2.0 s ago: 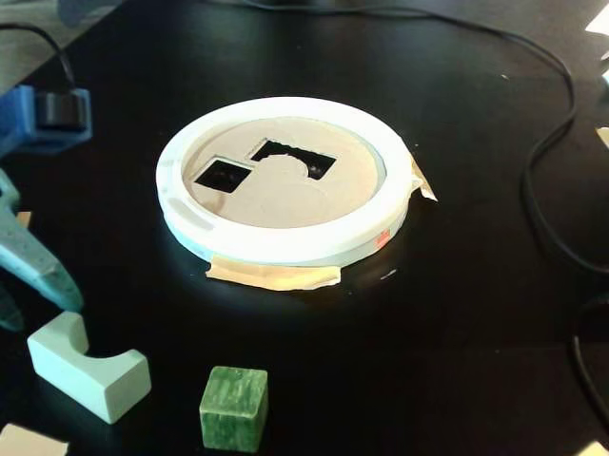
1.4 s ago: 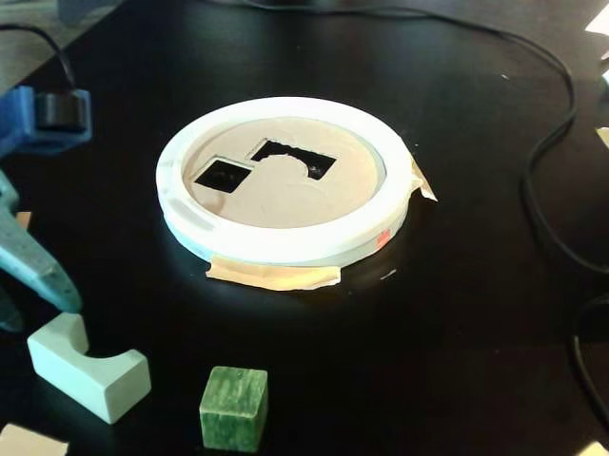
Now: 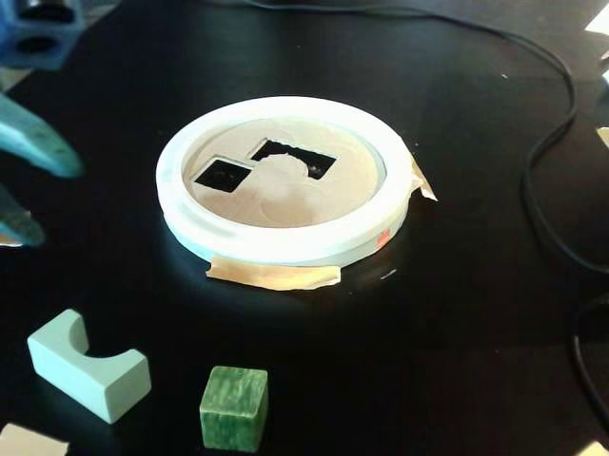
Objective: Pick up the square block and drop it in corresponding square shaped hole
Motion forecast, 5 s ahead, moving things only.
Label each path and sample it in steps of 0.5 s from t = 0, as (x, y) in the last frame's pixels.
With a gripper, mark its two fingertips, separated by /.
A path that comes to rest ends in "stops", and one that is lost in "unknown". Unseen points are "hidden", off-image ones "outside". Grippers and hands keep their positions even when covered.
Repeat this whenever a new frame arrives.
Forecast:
green wooden cube: (234, 408) (234, 408) (234, 408) (234, 408) (208, 403) (196, 400) (179, 363) (175, 210) (188, 120) (199, 133) (217, 152)
gripper: (61, 251)/outside (159, 295)/(100, 385) (169, 340)/(121, 434) (159, 353)/(112, 447) (159, 356)/(132, 409) (159, 356)/(142, 389) (143, 337)/(125, 370) (122, 185)/(98, 211) (138, 74)/(124, 92) (165, 124)/(155, 140) (183, 142)/(174, 158)

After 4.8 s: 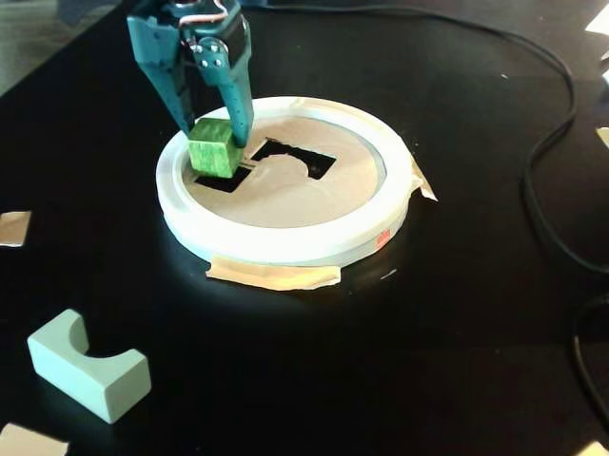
green wooden cube: (215, 148) (220, 158) (225, 166) (223, 170) stops
gripper: (183, 137)/(174, 153) (191, 156)/(181, 174) (191, 157)/(170, 195) (157, 150)/(126, 195) (189, 144)/(162, 194) (200, 165)/(176, 217) (209, 169)/(185, 222) (201, 179)/(176, 230) (193, 181)/(159, 237) (111, 152)/(47, 211) (41, 271)/outside

